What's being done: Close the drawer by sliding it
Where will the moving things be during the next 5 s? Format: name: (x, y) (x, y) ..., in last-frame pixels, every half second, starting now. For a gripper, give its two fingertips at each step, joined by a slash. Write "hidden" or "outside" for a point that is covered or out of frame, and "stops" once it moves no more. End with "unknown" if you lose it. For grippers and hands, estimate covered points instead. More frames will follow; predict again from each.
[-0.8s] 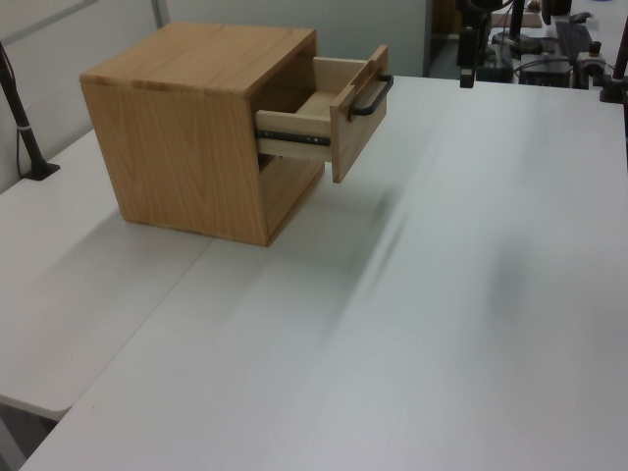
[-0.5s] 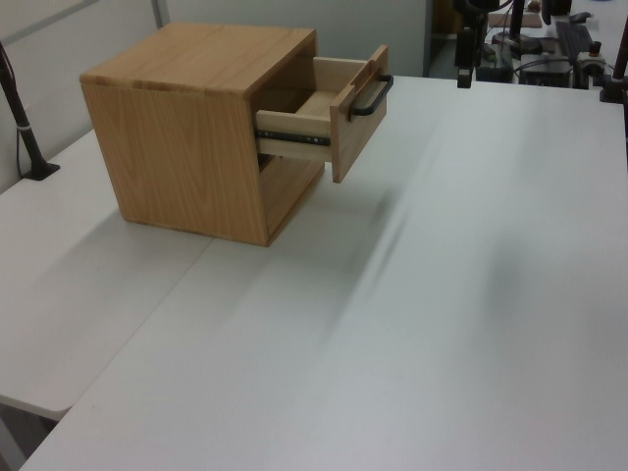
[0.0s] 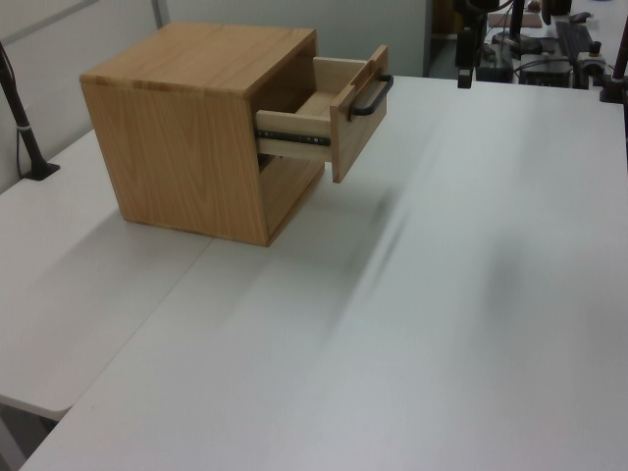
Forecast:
wooden drawer with black handle: (328, 111) (328, 111) (328, 111) (328, 111) (327, 111) (310, 110) (294, 107) (281, 105) stops
gripper: (474, 67)/(464, 87) (470, 80)/(466, 89) (459, 96)/(459, 97) (425, 124)/(425, 124) (390, 125)/(389, 126) (361, 118)/(361, 119) (322, 112)/(322, 113) (303, 106)/(303, 107) (309, 112)/(308, 112) (360, 115)/(360, 116) (451, 83)/(450, 84)

